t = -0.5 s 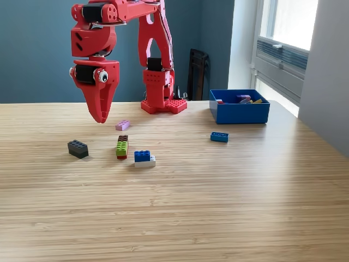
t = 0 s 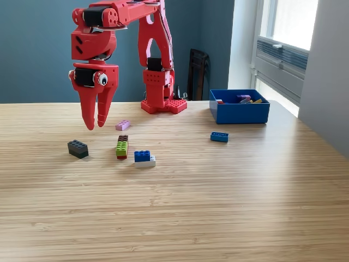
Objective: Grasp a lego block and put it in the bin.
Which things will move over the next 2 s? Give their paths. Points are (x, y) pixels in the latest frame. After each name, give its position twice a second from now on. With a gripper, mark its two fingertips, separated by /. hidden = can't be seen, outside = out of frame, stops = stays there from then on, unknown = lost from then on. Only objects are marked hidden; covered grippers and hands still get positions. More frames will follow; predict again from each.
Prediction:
gripper: (100, 128)/(94, 130) (93, 140)/(79, 144) (86, 148)/(71, 152) (88, 150)/(82, 152) unknown

